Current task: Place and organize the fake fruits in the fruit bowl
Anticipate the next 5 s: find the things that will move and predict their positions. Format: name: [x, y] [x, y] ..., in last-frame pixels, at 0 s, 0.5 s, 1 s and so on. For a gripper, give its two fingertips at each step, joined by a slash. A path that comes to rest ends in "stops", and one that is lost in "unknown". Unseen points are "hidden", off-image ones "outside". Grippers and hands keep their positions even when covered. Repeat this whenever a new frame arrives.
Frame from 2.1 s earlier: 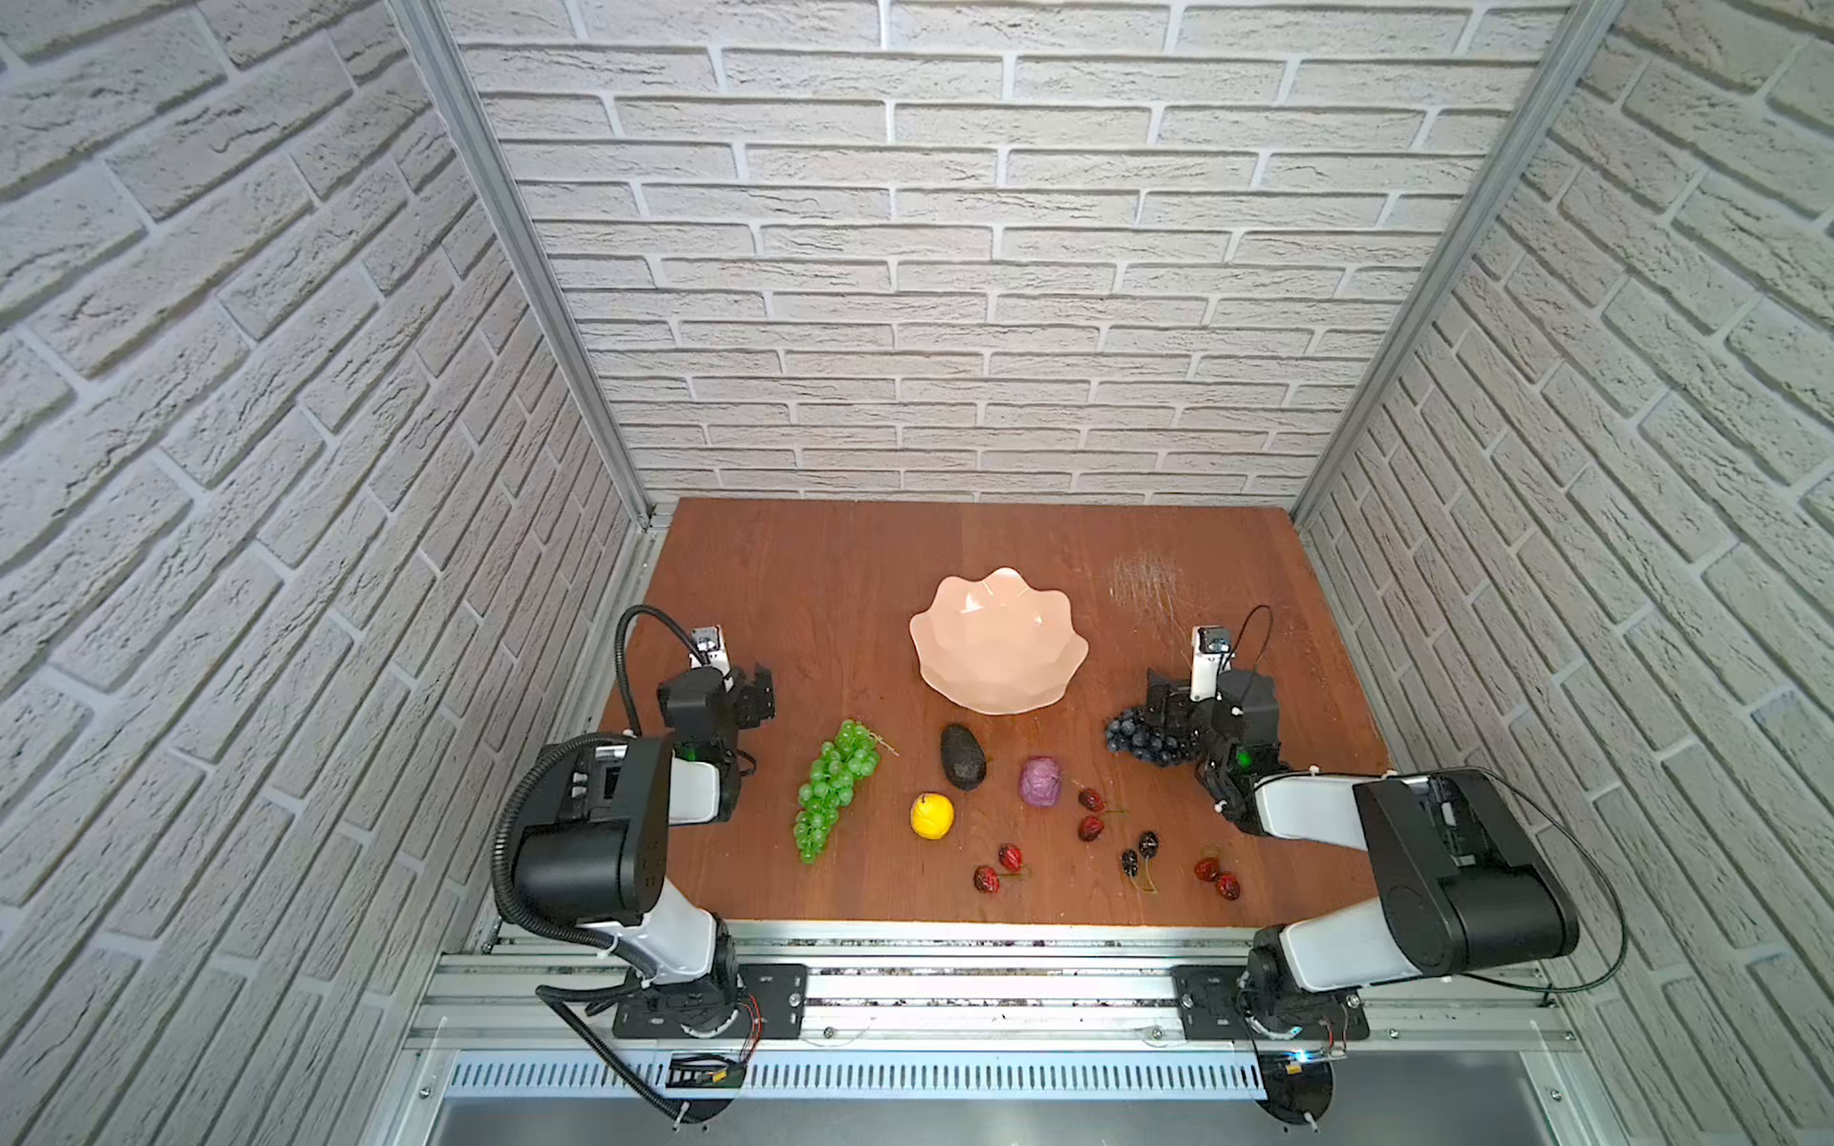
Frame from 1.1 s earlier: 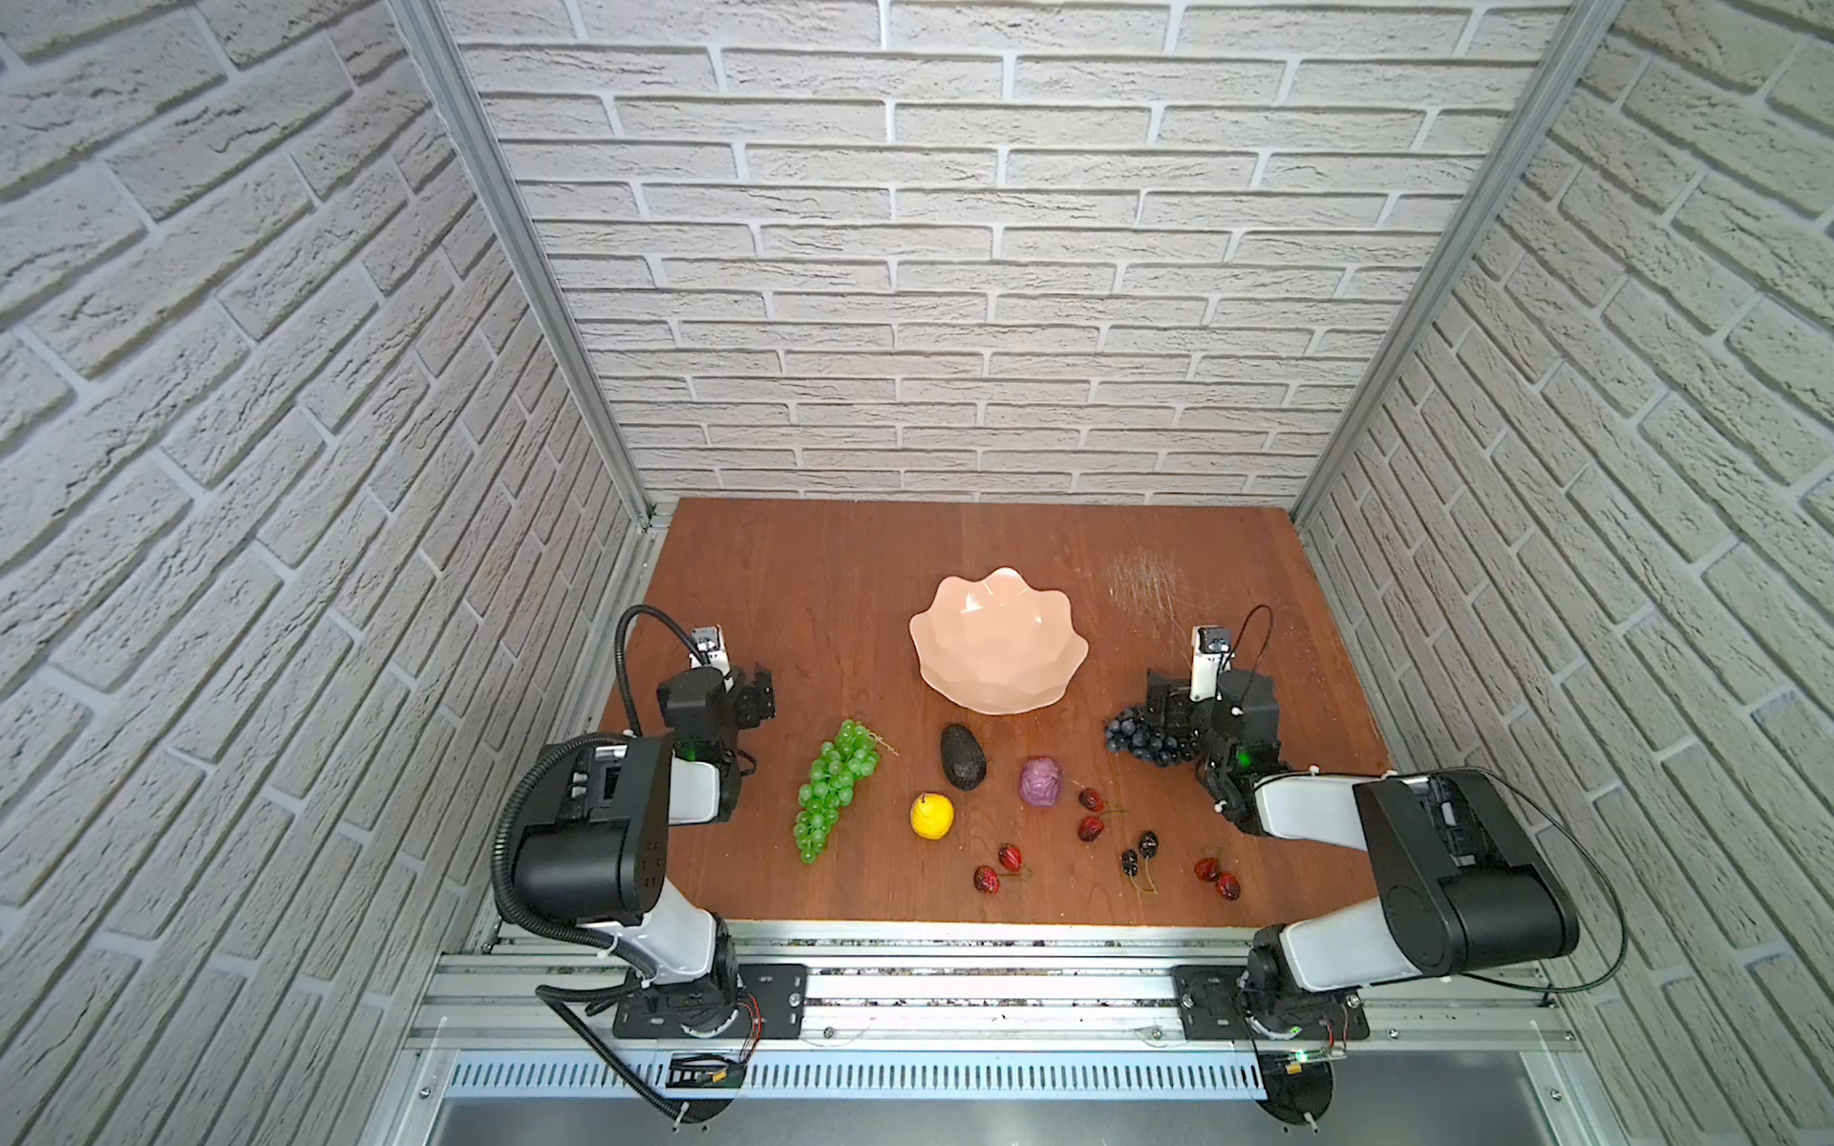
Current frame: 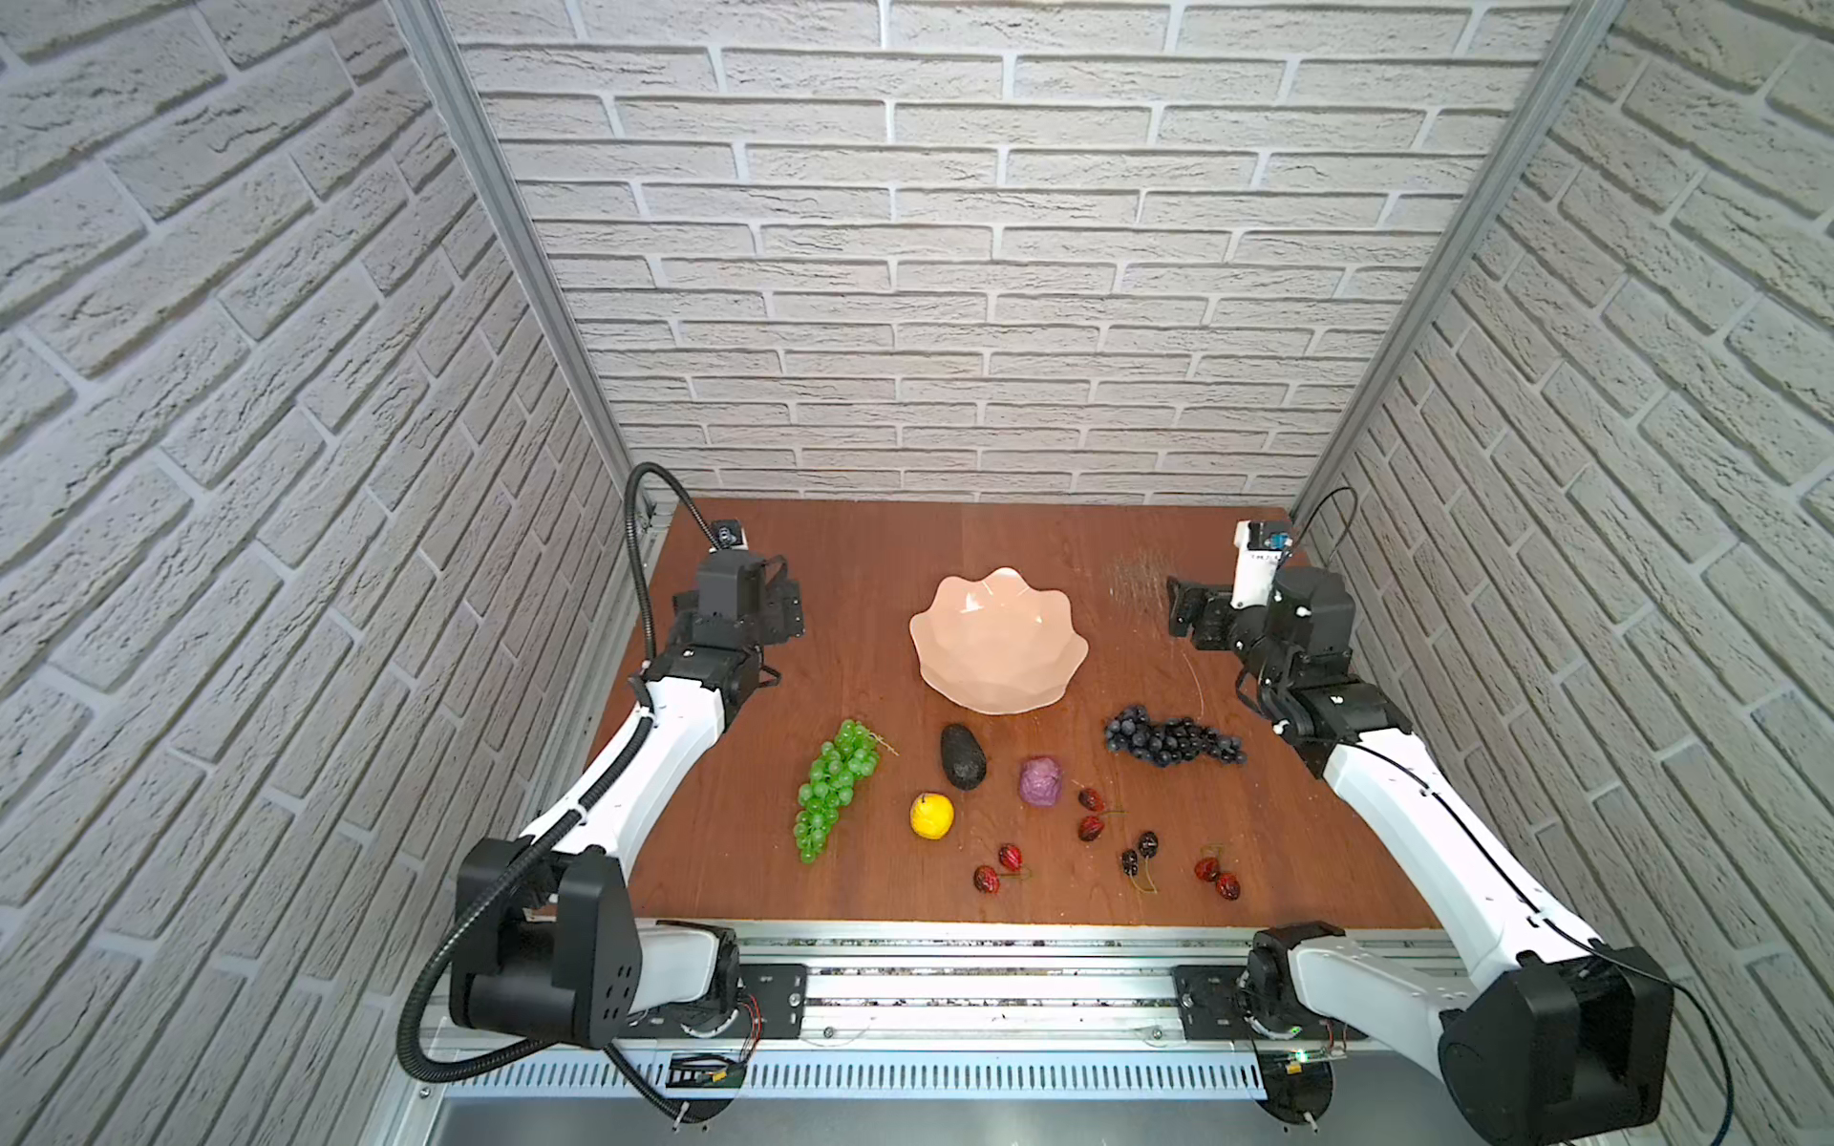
yellow lemon: [931, 817] [931, 817] [931, 817] [931, 817] [931, 817] hidden hidden hidden hidden hidden [1001, 630]
robot's left gripper: [711, 605]/[782, 590] [883, 739]/[947, 746] [910, 807]/[967, 815] [918, 818]/[964, 824] [919, 825]/[954, 828] [916, 789]/[952, 791] [957, 635]/[990, 638] [986, 616]/[1016, 620] [984, 629]/[1013, 634] [987, 630]/[1017, 634] [985, 622]/[1028, 629]
robot's right gripper: [1166, 582]/[1234, 584] [1066, 670]/[1123, 657] [1046, 684]/[1100, 670] [1047, 692]/[1098, 678] [1048, 692]/[1096, 679] [1045, 693]/[1092, 679] [1046, 694]/[1094, 680] [1065, 707]/[1113, 690] stops

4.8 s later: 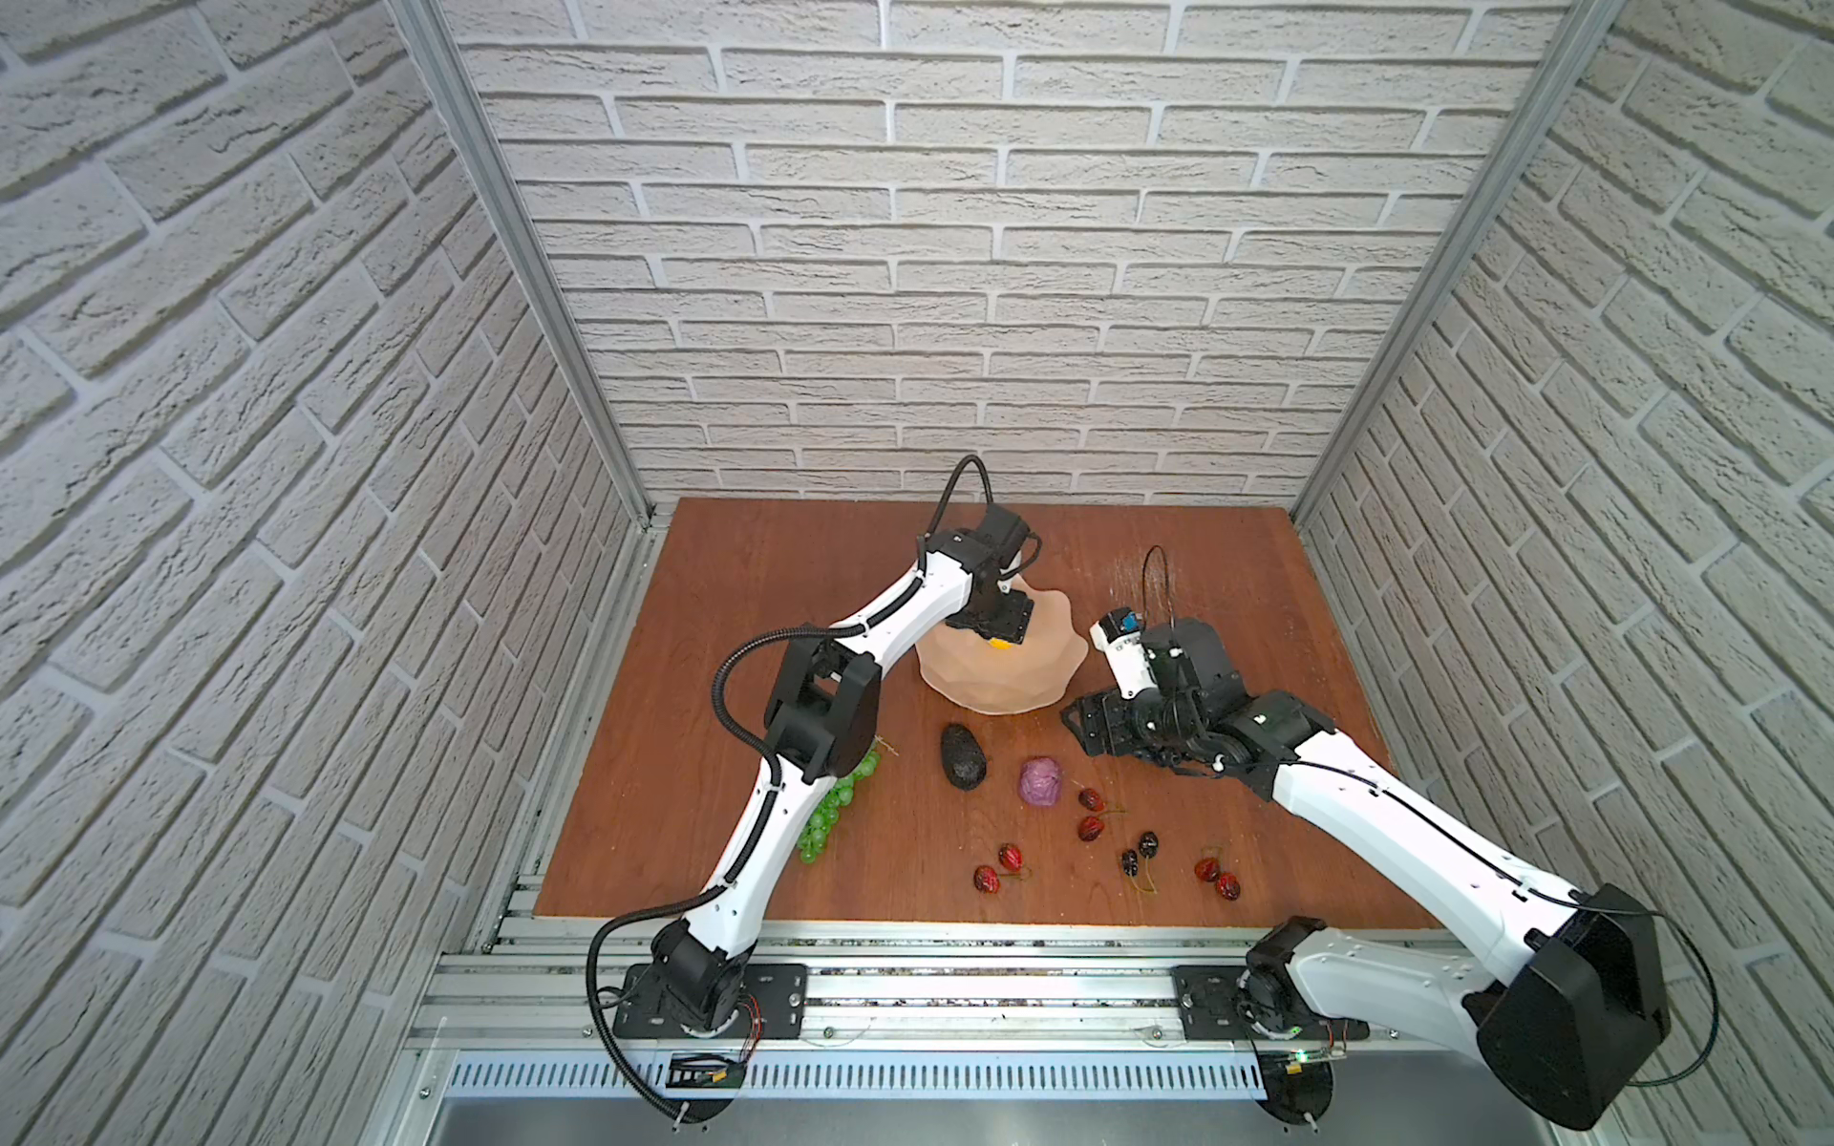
robot's left gripper: [983, 626]/[1026, 633] [983, 602]/[1027, 608] [934, 640]/[982, 644] [885, 684]/[936, 683] [870, 689]/[922, 687] [867, 689]/[918, 686] [863, 689]/[916, 686] [858, 683]/[910, 680] [843, 682]/[896, 678] [827, 689]/[882, 684] [822, 693]/[877, 688]
robot's right gripper: [1062, 717]/[1112, 700] [1064, 708]/[1113, 691] [1060, 716]/[1109, 697] [1039, 789]/[1091, 764] [1018, 801]/[1066, 775] [1021, 794]/[1061, 771] [1021, 790]/[1052, 773] [1034, 782]/[1062, 767] [1041, 667]/[1070, 656] [1032, 633]/[1059, 623] [1029, 639]/[1056, 629]

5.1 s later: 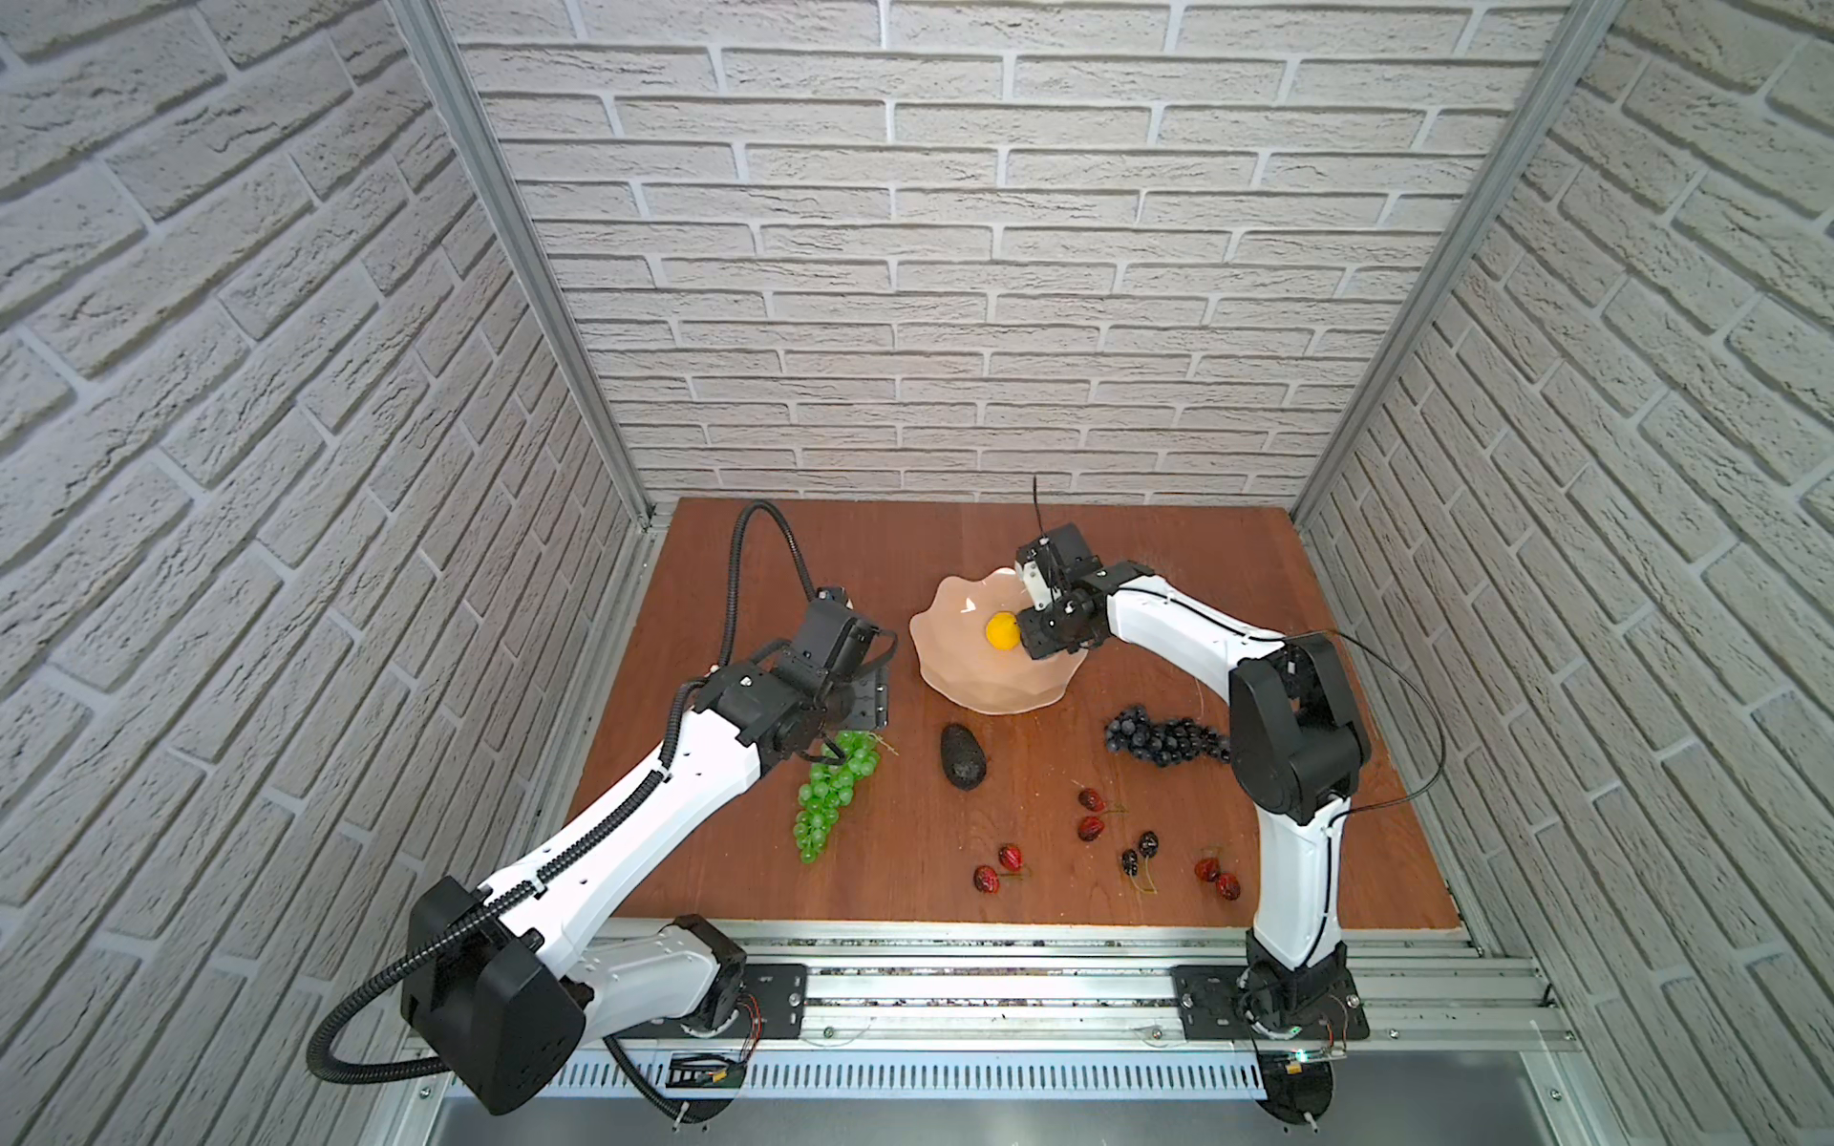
dark avocado: [963, 753] [963, 753] [963, 753] [963, 753] [963, 753] [963, 753] [963, 753] [961, 757] [951, 755] [944, 721] [961, 654]
robot's left gripper: [822, 694]/[877, 689] [819, 699]/[876, 693] [821, 699]/[878, 693] [853, 713]/[905, 709] [907, 729]/[958, 729] [938, 747]/[990, 747] [940, 761]/[989, 759] [947, 761]/[985, 760] [938, 761]/[977, 761] [936, 691]/[976, 698] [952, 637]/[985, 649]
robot's right gripper: [1027, 639]/[1054, 629] [1024, 638]/[1054, 628] [1019, 637]/[1058, 623] [1037, 604]/[1080, 592] [1078, 674]/[1121, 662] stops

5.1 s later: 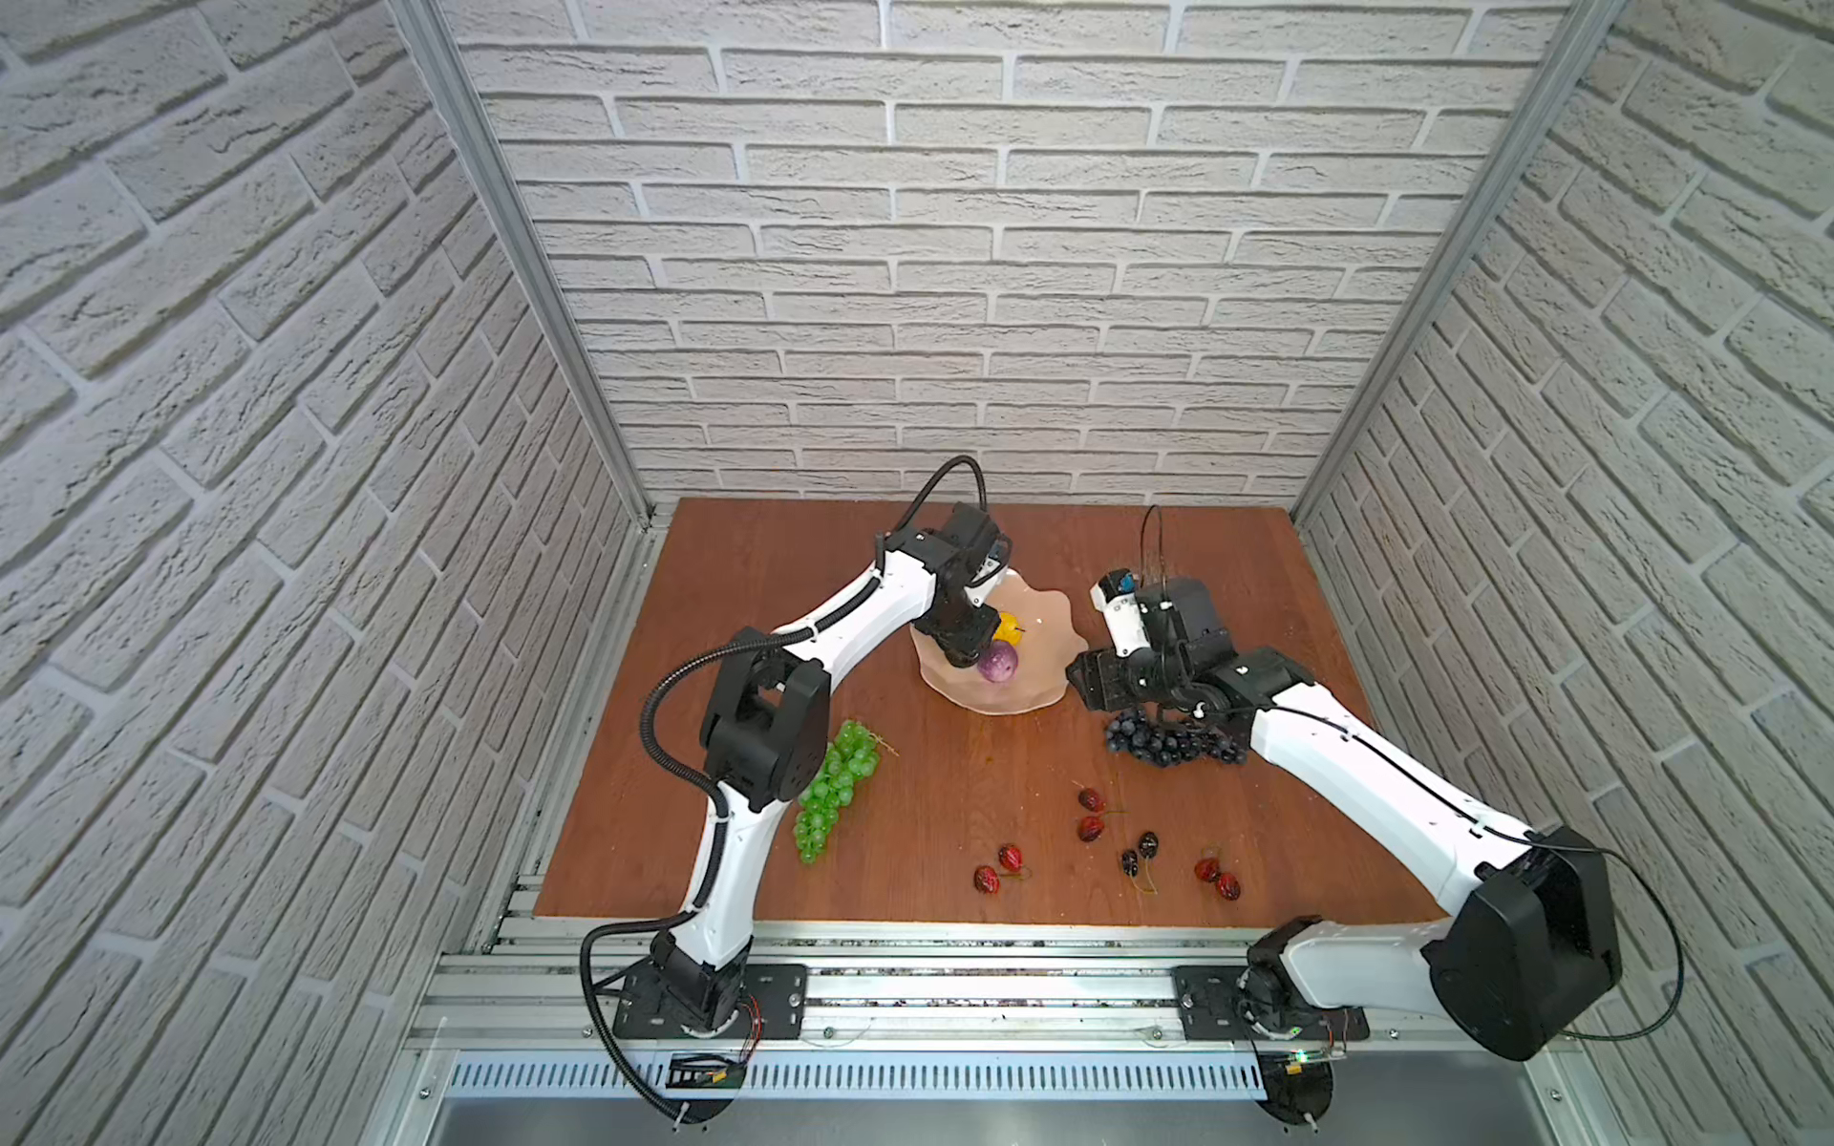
black grape bunch: [1169, 739] [1169, 739] [1169, 739] [1169, 739] [1169, 739] [1169, 739] [1169, 739] [1169, 739] [1168, 738] [1156, 727] [1139, 677]
robot's left gripper: [955, 636]/[987, 649] [952, 641]/[983, 655] [950, 637]/[988, 653] [940, 625]/[985, 642] [899, 649]/[950, 658] [871, 650]/[924, 653] [866, 654]/[918, 656] [867, 655]/[919, 656] [866, 656]/[918, 657] [863, 655]/[916, 655] [844, 660]/[899, 660]
robot's right gripper: [1068, 674]/[1110, 663] [1072, 687]/[1114, 676] [1077, 686]/[1120, 674] [1107, 702]/[1150, 690] [1090, 736]/[1125, 717] [1091, 741]/[1122, 719] [1100, 745]/[1125, 726] [1112, 732]/[1128, 720] [1120, 721]/[1121, 720] [1132, 696]/[1133, 695] [1133, 614]/[1134, 613]

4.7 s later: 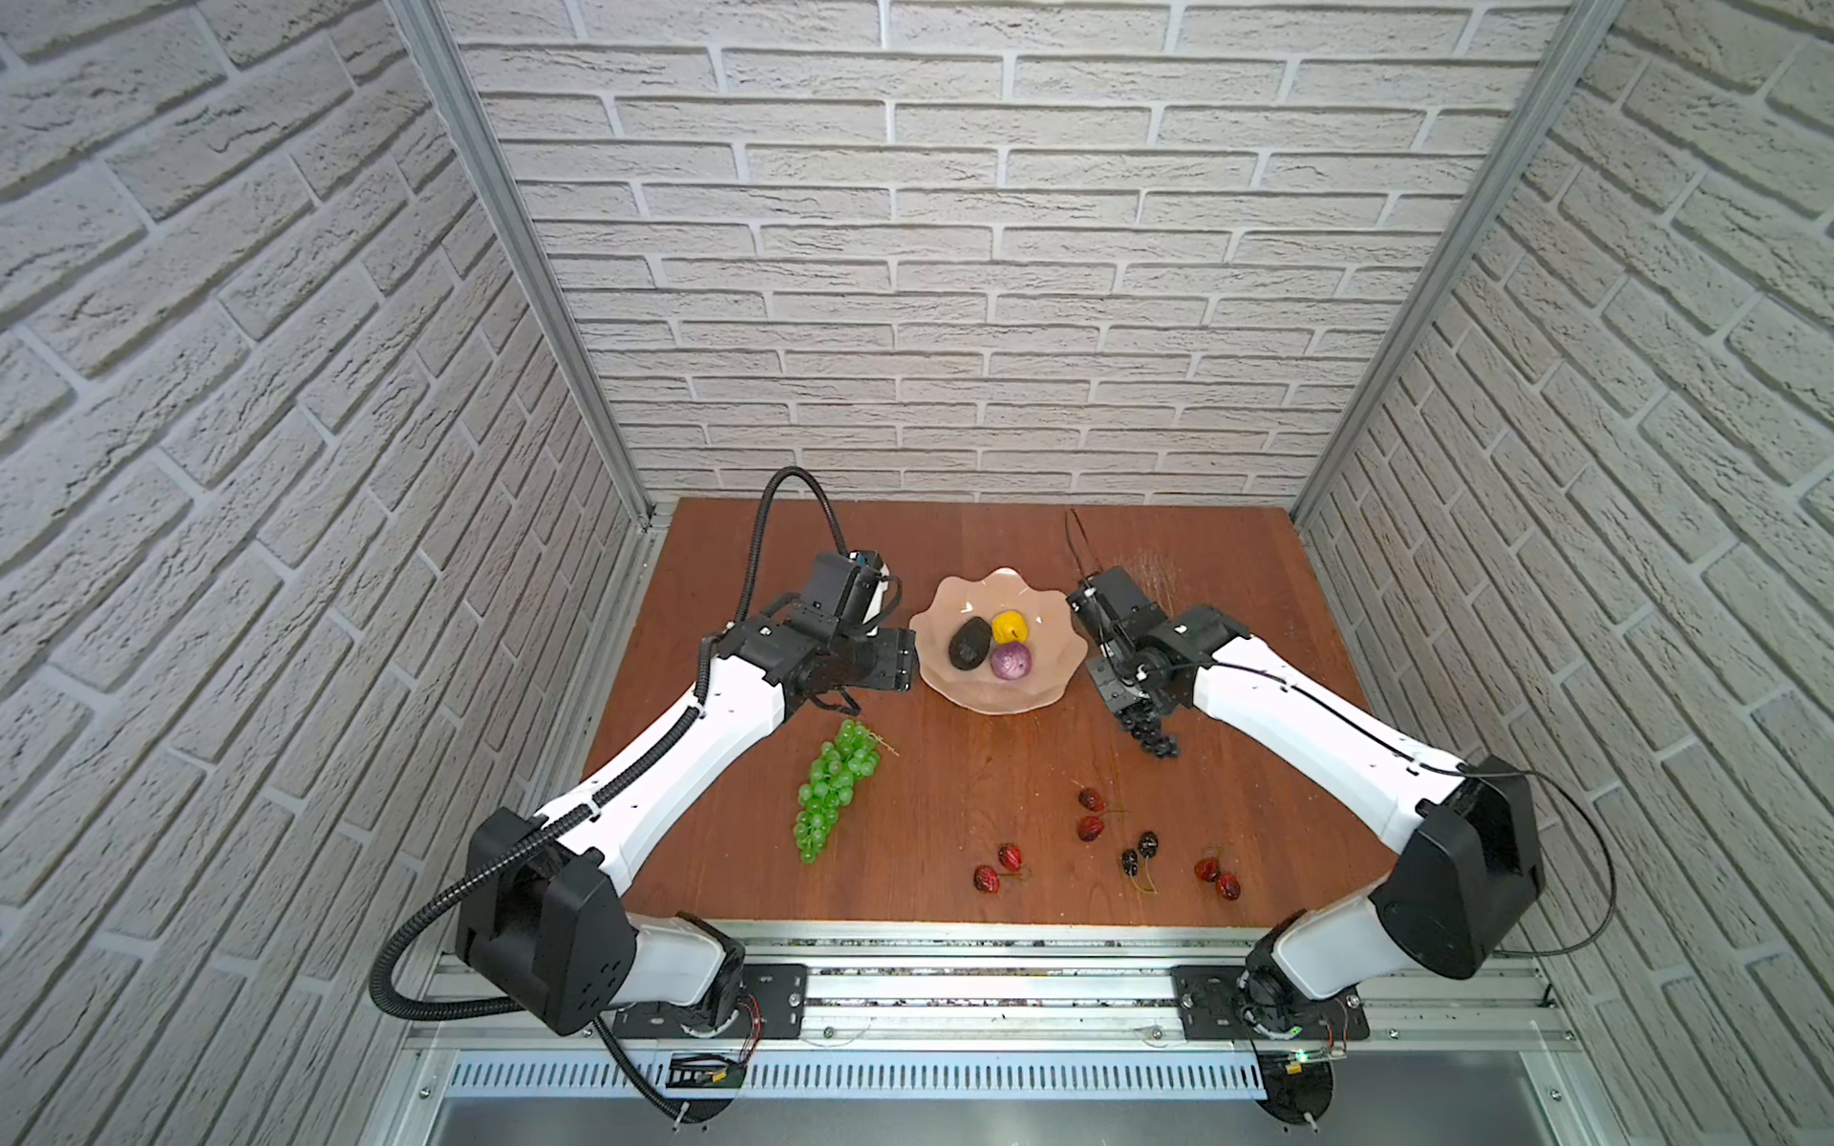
black grape bunch: [1141, 713] [1138, 653] [1095, 645] [1068, 643] [1052, 647] stops
robot's left gripper: [859, 656]/[911, 656] [842, 660]/[896, 660] [839, 662]/[893, 661] [835, 664]/[891, 663] [834, 665]/[890, 664] [833, 670]/[888, 669] [832, 671]/[888, 669] [831, 672]/[887, 671] [838, 679]/[893, 677] stops
robot's right gripper: [1132, 664]/[1133, 664] [1120, 602]/[1121, 601] [1080, 584]/[1081, 583] [1054, 590]/[1055, 589] [1040, 603]/[1041, 602] [1042, 615]/[1043, 614] [1042, 614]/[1043, 613] [1035, 603]/[1036, 603] [1022, 603]/[1023, 602] [1018, 594]/[1028, 589] [1019, 583]/[1040, 573]

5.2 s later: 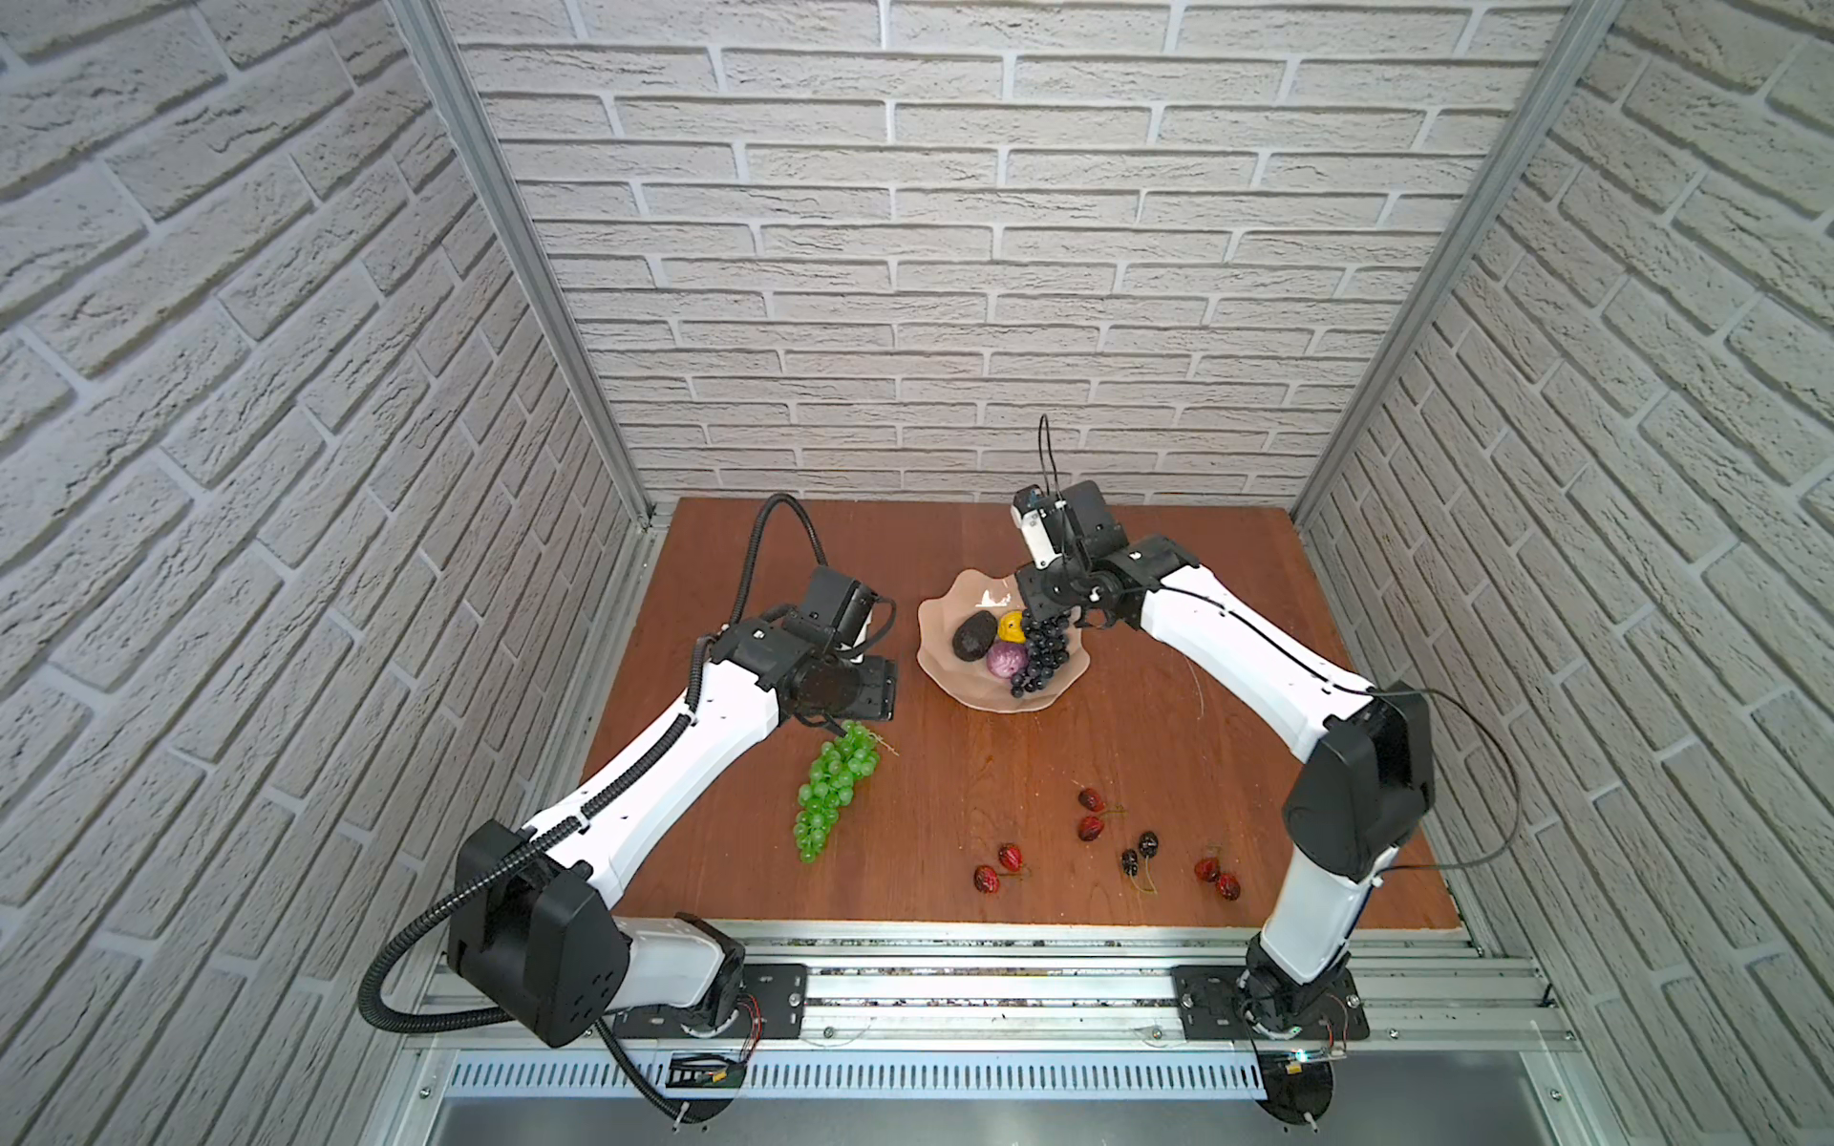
green grape bunch: [834, 788] [834, 788] [834, 788] [834, 788] [834, 788] [834, 788] [862, 734] [910, 651] [964, 637] [993, 644] [997, 653]
robot's left gripper: [843, 700]/[893, 698] [883, 729]/[919, 746] [881, 731]/[908, 760] [869, 732]/[891, 757] [871, 743]/[881, 754] [873, 745]/[873, 745] [877, 691]/[877, 691] [925, 587]/[925, 587] [976, 596]/[977, 596] [1012, 603]/[1012, 603] [994, 618]/[994, 618]
robot's right gripper: [1023, 588]/[1045, 578] [1049, 671]/[1074, 663] [1084, 658]/[1111, 654] stops

